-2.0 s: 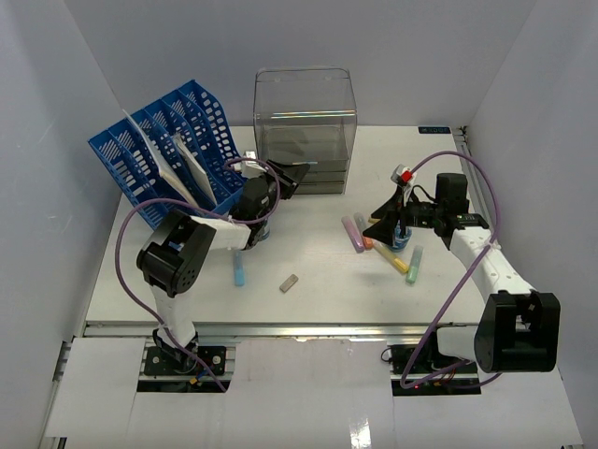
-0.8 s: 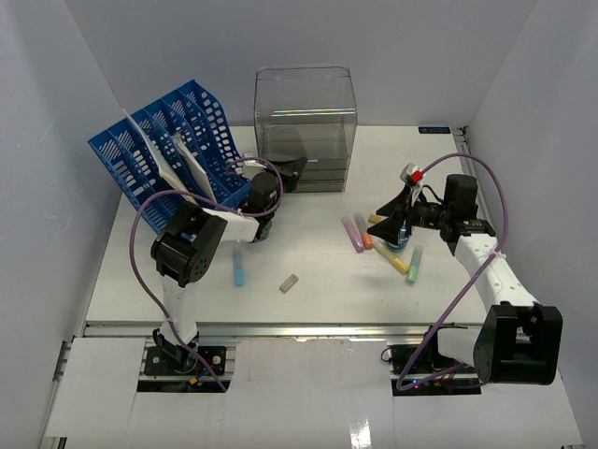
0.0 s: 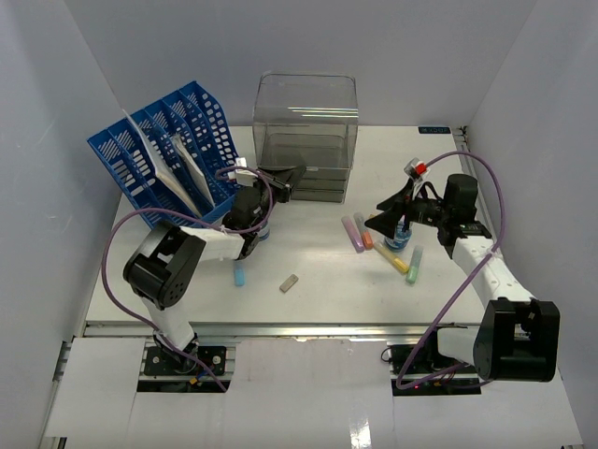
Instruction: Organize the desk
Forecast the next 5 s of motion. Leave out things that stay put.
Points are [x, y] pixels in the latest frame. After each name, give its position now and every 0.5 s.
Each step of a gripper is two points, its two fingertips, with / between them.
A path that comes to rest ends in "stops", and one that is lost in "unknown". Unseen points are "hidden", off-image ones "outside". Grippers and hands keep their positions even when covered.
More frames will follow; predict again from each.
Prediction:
robot's left gripper: [305, 168]/[305, 168] [302, 162]/[302, 162] [303, 160]/[303, 160] [297, 174]/[300, 168] [298, 182]/[301, 175] [301, 170]/[302, 169] [301, 170]/[301, 170] [302, 165]/[302, 164] [303, 163]/[303, 162] [305, 162]/[305, 162] [310, 158]/[310, 158]
robot's right gripper: [365, 221]/[376, 206] [347, 179]/[359, 166] [337, 160]/[347, 152] [335, 164]/[343, 156] [343, 202]/[350, 183] [344, 206]/[351, 187] [346, 204]/[354, 187] [344, 186]/[355, 171] [346, 171]/[359, 159] [345, 164]/[358, 158] [344, 159]/[348, 157]

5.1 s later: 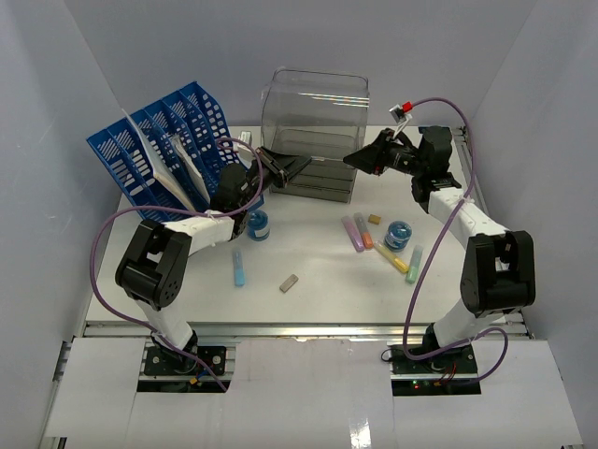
clear plastic drawer organizer: [315, 134] [316, 134] [325, 135] [334, 133] stops
blue jar with white label: [258, 225] [258, 225] [258, 225] [258, 225] hidden hidden hidden [270, 218] [301, 191] [317, 167] [322, 143]
robot's left gripper: [310, 158]/[310, 157] [309, 161]/[311, 152] [293, 194]/[304, 189] [269, 222]/[289, 223] [253, 232]/[279, 233] [247, 228]/[275, 227] [246, 225]/[271, 224] [255, 224]/[277, 222] [293, 186]/[308, 180] [312, 162]/[321, 156] [315, 145]/[324, 139]
robot's right gripper: [344, 158]/[346, 157] [345, 158]/[346, 157] [357, 153]/[358, 153] [366, 144]/[366, 144] stops

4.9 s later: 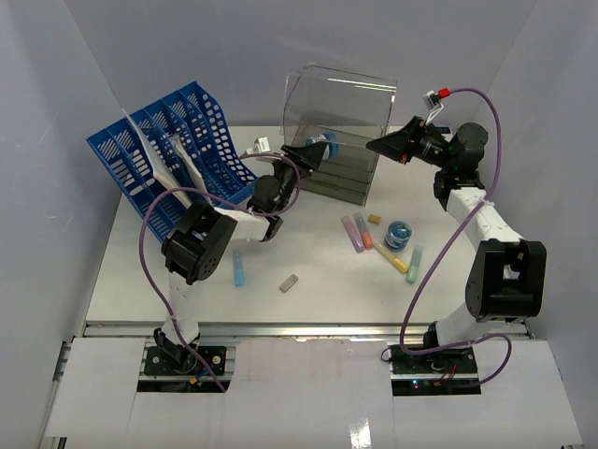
blue jar with white label: [322, 146] [320, 132] hidden [337, 149] stops
robot's left gripper: [316, 146]/[325, 140] [312, 135]/[324, 126] [312, 139]/[330, 127] [309, 148]/[329, 137] [307, 148]/[324, 137] [308, 140]/[324, 130] [304, 125]/[320, 118] [301, 126]/[317, 120] [298, 125]/[314, 118] stops
robot's right gripper: [367, 142]/[368, 142] [368, 142]/[368, 142] [368, 142]/[368, 142] [369, 142]/[369, 142] [369, 145]/[370, 145] [371, 150]/[379, 142] [386, 187]/[410, 173] [384, 237]/[409, 227] [384, 232]/[410, 221] [390, 236]/[417, 222] [385, 239]/[403, 228]

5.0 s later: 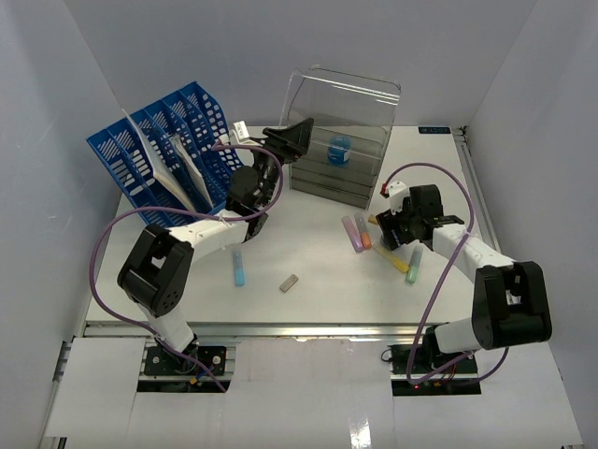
blue jar with patterned lid: [392, 235] [356, 211] hidden [336, 152] [358, 149] hidden [363, 155] stops
robot's left gripper: [296, 126]/[311, 119] [297, 125]/[312, 119] [298, 116]/[314, 109] [300, 101]/[316, 94] [301, 97]/[317, 90] [301, 97]/[317, 90] [301, 99]/[317, 92] [290, 161]/[305, 149] [304, 199]/[317, 188] [320, 189]/[328, 181] [325, 182]/[330, 178]
robot's right gripper: [386, 239]/[404, 228] [356, 224]/[366, 201] [326, 213]/[331, 189] [329, 167]/[338, 147] [351, 158]/[361, 140] [349, 161]/[363, 136] [335, 205]/[338, 173] [353, 281]/[348, 247] [375, 236]/[389, 212] [379, 231]/[390, 211] [387, 231]/[399, 212]

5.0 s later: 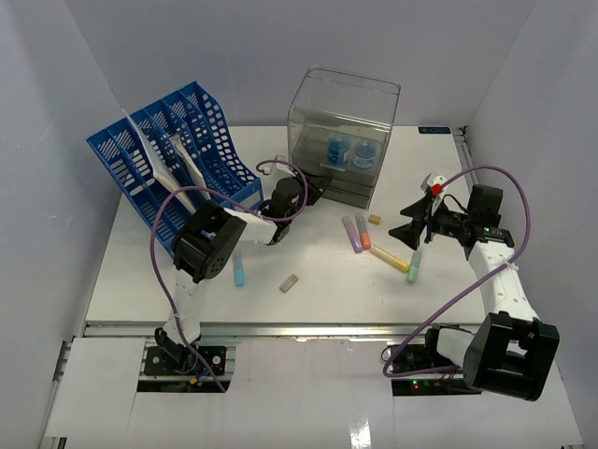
yellow highlighter: [390, 258] [390, 258] [390, 258] [390, 258] [390, 258] [390, 258] [390, 258] [390, 258] [390, 258] [389, 260] [378, 249]
robot's left gripper: [326, 181]/[329, 177] [324, 189]/[324, 189] [317, 193]/[324, 186] [323, 182]/[329, 175] [326, 178]/[328, 176] [326, 177]/[327, 176] [315, 198]/[315, 197] [305, 202]/[317, 195] [280, 217]/[297, 221] [245, 242]/[268, 243] [223, 262]/[248, 255]
robot's right gripper: [388, 231]/[399, 212] [388, 231]/[398, 213] [388, 230]/[399, 213] [388, 230]/[400, 213] [388, 230]/[400, 213] [388, 230]/[400, 213] [388, 230]/[400, 213] [384, 248]/[398, 226] [384, 268]/[398, 245] [387, 264]/[391, 257] [385, 263]/[388, 257]

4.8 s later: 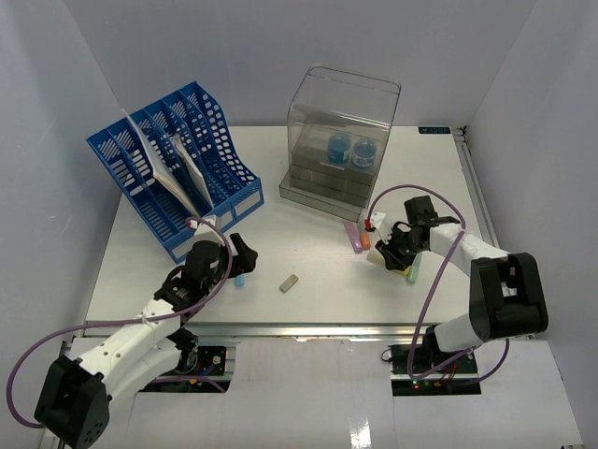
yellow highlighter: [389, 264] [358, 221] [348, 212] [339, 204] [332, 197] stops
blue highlighter: [238, 268] [238, 268] [240, 268] [242, 268] [253, 257] [290, 216] [322, 181] [332, 191] [338, 188] stops
robot's left gripper: [231, 258]/[255, 253] [220, 262]/[246, 254] [221, 264]/[247, 257] [228, 259]/[243, 255] [247, 261]/[254, 259] [299, 209]/[303, 204] [316, 170]/[319, 165] [316, 178]/[327, 157] [290, 181]/[307, 172] [261, 230]/[279, 226] [253, 248]/[270, 242]
robot's right gripper: [387, 266]/[390, 261] [359, 225]/[361, 218] [331, 195]/[339, 176] [342, 206]/[354, 180] [389, 229]/[410, 206] [393, 235]/[413, 214] [394, 237]/[415, 216] [395, 238]/[415, 218] [404, 240]/[426, 224] [409, 262]/[432, 254] [409, 267]/[417, 265]

